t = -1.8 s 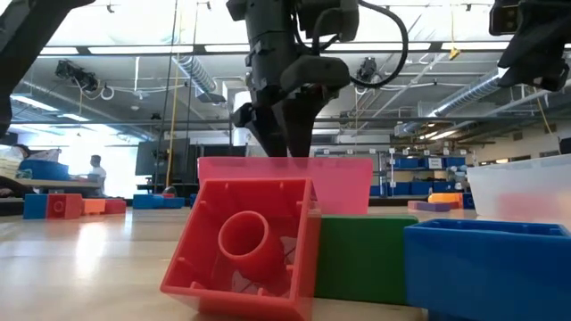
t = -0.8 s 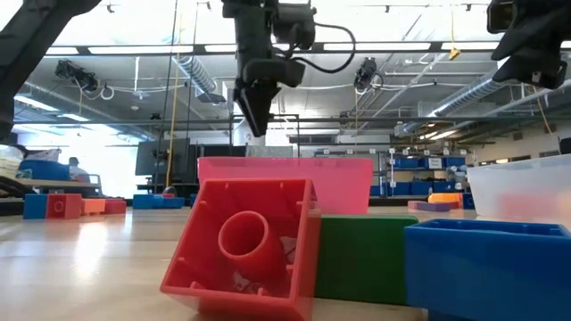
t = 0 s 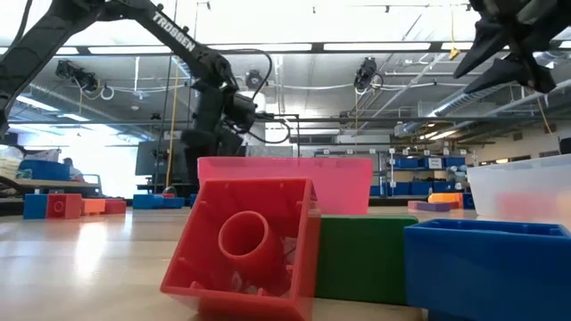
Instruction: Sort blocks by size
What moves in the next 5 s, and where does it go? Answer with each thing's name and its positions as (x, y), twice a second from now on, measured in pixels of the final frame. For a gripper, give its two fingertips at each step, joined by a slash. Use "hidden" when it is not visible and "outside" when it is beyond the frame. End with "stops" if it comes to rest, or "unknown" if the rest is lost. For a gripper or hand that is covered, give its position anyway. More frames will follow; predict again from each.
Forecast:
robot's left gripper: (195, 184)/(192, 184) (202, 196)/(190, 197) (205, 202)/(196, 203) (198, 202)/(194, 202) (231, 165)/(228, 164) (284, 165)/(284, 165) (292, 165)/(294, 166) (292, 155)/(295, 159) (292, 119)/(295, 120) (328, 89)/(332, 81) (263, 74)/(266, 65)
robot's right gripper: (454, 81)/(464, 94) (441, 84)/(452, 97) (438, 85)/(449, 98) (440, 85)/(451, 98) (441, 85)/(451, 98) (440, 84)/(450, 97) (437, 79)/(446, 93) (436, 81)/(445, 94) (409, 91)/(420, 99) (377, 81)/(388, 92) (365, 92)/(383, 101)

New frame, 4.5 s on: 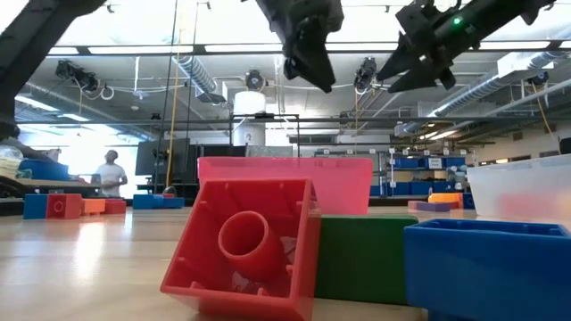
flat purple block: (434, 207) (434, 207) (434, 207) (434, 207) (434, 207) (427, 186) (407, 134) (319, 97) hidden hidden hidden
robot's left gripper: (328, 89)/(332, 81) (263, 74)/(266, 65) (180, 46)/(177, 31) (172, 41)/(168, 25) stops
robot's right gripper: (377, 81)/(388, 92) (365, 92)/(383, 101) (401, 155)/(424, 155) (418, 196)/(443, 198) (426, 210)/(448, 211) (438, 214)/(448, 214) (395, 138)/(403, 141) (307, 88)/(313, 93) (294, 160)/(302, 162) (274, 160)/(289, 166) (341, 52)/(351, 62)

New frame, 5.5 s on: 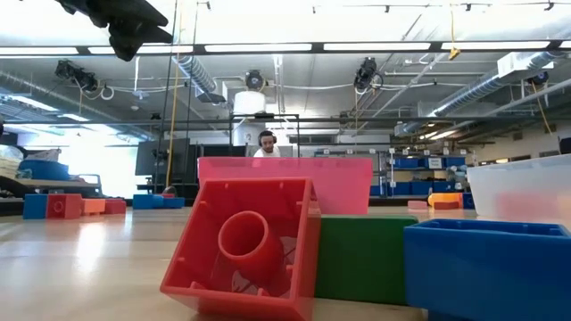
large light blue block: hidden hidden hidden hidden hidden (544, 102) (553, 160) (547, 190) (544, 194) stops
robot's left gripper: (172, 40)/(168, 25) (172, 40)/(168, 26) (172, 41)/(168, 25) (172, 41)/(168, 25) (175, 46)/(172, 31) (179, 54)/(176, 41) (179, 54)/(176, 40) (179, 54)/(177, 39) (180, 56)/(179, 39) (183, 58)/(183, 33) (186, 54)/(183, 32)
robot's right gripper: outside outside outside outside outside (528, 86)/(536, 91) outside (564, 173)/outside (503, 109)/(529, 119) (441, 88)/(459, 102) (428, 105)/(443, 117)

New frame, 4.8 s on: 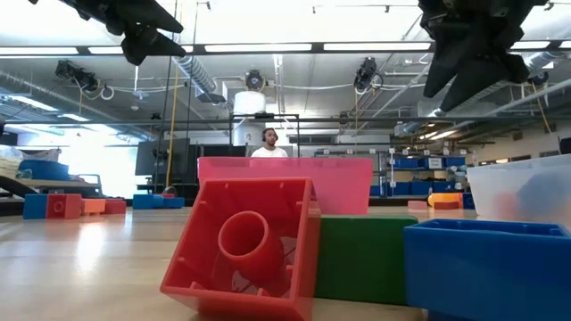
square red block: (244, 250) (244, 250) (244, 250) (244, 250) (244, 250) (244, 250) (103, 280) (71, 288) stops
green rectangular block: (306, 257) (306, 257) (306, 257) (306, 257) (306, 257) (306, 257) (306, 257) (306, 257) (309, 140) (310, 37) (302, 106)
hollow blue block: (488, 270) (488, 270) (488, 270) (488, 270) (488, 270) (488, 270) (488, 270) (488, 270) (505, 271) (523, 271) (523, 271)
robot's left gripper: (186, 54)/(183, 32) (186, 54)/(182, 33) (188, 50)/(183, 32) (228, 9)/outside outside (338, 132)/(292, 141) (344, 182)/(292, 220) (290, 257)/(245, 304) (307, 229)/(297, 237) (306, 35)/(304, 29) (302, 120)/(302, 118)
robot's right gripper: (428, 99)/(443, 112) (423, 101)/(439, 114) (423, 101)/(439, 114) (433, 102)/(445, 116) (472, 99)/(476, 117) (483, 96)/(484, 114) (489, 94)/(489, 113) (488, 94)/(489, 113) (486, 93)/(487, 112) (483, 90)/(485, 110) (478, 85)/(481, 107)

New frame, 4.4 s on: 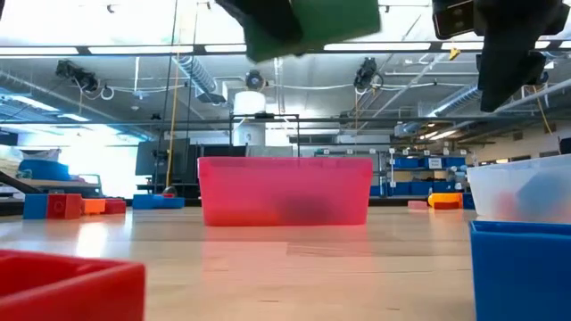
green rectangular block: (311, 23) (303, 92) (295, 160) hidden hidden hidden hidden hidden hidden hidden hidden
robot's left gripper: (303, 48)/(298, 41) (312, 86)/(311, 84) (288, 162)/(289, 161) (301, 152)/(303, 151) (297, 90)/(300, 83) (185, 78)/(191, 77) (111, 124)/(120, 125) (107, 154)/(127, 155) (109, 188)/(135, 190) (105, 210)/(130, 215) (111, 213)/(124, 214)
robot's right gripper: (485, 92)/(487, 112) (478, 85)/(481, 107) (476, 85)/(482, 107) (459, 87)/(468, 108) (449, 77)/(459, 100) (443, 76)/(453, 99) (431, 74)/(441, 96) (415, 74)/(427, 95) (402, 77)/(415, 97) (402, 77)/(415, 97) (397, 72)/(411, 93)

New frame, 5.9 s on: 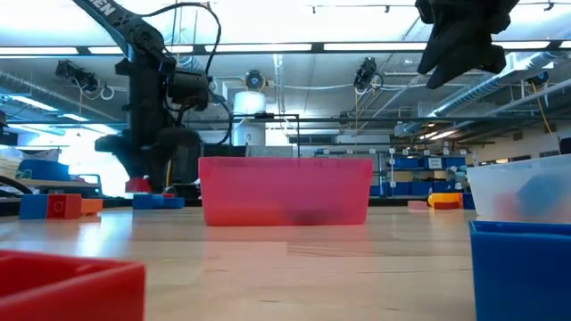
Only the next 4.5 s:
small red block: (138, 185) (214, 150) (281, 145) hidden hidden hidden hidden hidden hidden hidden
small pink block: (418, 205) (418, 205) (418, 205) (418, 205) (418, 205) (418, 205) (418, 205) (418, 205) (417, 204) (407, 189)
robot's left gripper: (141, 191)/(155, 190) (225, 129)/(238, 123) (281, 150)/(294, 145) (285, 181)/(303, 174) (286, 147)/(302, 139) (288, 120)/(297, 112) (242, 104)/(250, 89) (196, 71)/(196, 49) (175, 71)/(170, 51) (171, 91)/(167, 73)
robot's right gripper: (423, 76)/(430, 89) (435, 96)/(440, 105) (426, 120)/(429, 129) (428, 119)/(429, 129) (402, 101)/(404, 111) (374, 72)/(381, 84) (370, 116)/(391, 120) (395, 184)/(417, 182) (405, 211)/(425, 208) (405, 191)/(414, 189)

